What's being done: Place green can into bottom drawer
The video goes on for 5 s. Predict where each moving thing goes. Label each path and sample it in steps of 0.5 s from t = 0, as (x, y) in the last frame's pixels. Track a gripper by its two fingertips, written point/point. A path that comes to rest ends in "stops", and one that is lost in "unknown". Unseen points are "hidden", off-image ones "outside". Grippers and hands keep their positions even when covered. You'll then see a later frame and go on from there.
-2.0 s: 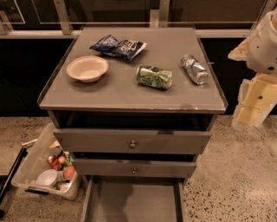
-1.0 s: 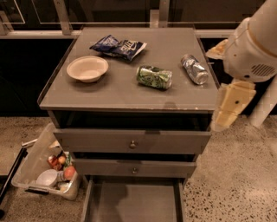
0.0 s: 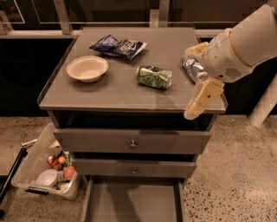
robot gripper: (188, 116)/(185, 52) (180, 109)/(179, 53) (172, 102)/(172, 52) (168, 96)/(170, 51) (164, 93)/(168, 51) (159, 94)/(164, 56) (158, 95)/(164, 57) (155, 90)/(160, 63) (155, 85)/(158, 69) (156, 83)/(158, 68) (155, 83)/(156, 67)

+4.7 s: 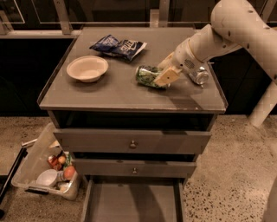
green can: (153, 77) (151, 77) (148, 77) (155, 78) (170, 84) (187, 100) (194, 116) (196, 127) (190, 136) (182, 149) (172, 164)
robot gripper: (156, 83)/(158, 68) (154, 83)/(155, 67) (152, 83)/(152, 66) (159, 85)/(159, 66) (175, 92)/(174, 69) (191, 111)/(191, 86) (197, 127)/(198, 103) (198, 137)/(200, 114) (192, 146)/(195, 124) (182, 161)/(186, 139) (172, 176)/(177, 155)

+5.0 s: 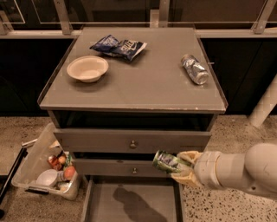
green can: (172, 164) (171, 172) (167, 176) (164, 179) (160, 184) (156, 190) (153, 192) (151, 191) (150, 191) (148, 190) (147, 192)
robot gripper: (172, 176)/(177, 155) (170, 182)/(175, 163) (167, 186)/(171, 167) (164, 188)/(168, 169) (161, 194)/(163, 175) (157, 199)/(159, 180) (153, 201)/(156, 183) (151, 200)/(154, 183) (150, 199)/(153, 183) (148, 198)/(151, 182) (147, 200)/(150, 184)

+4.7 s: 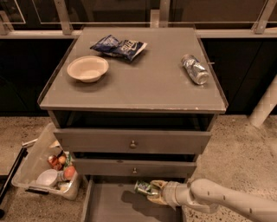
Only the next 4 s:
green can: (148, 189) (147, 193) (145, 196) (144, 198) (145, 199) (144, 199) (144, 199) (143, 201) (143, 202)
robot gripper: (148, 198)/(151, 182) (147, 201)/(150, 186) (145, 204)/(148, 189) (145, 206)/(147, 192) (145, 206)/(148, 193) (144, 206)/(148, 193) (144, 206)/(148, 193) (143, 211)/(148, 194) (145, 220)/(153, 184)

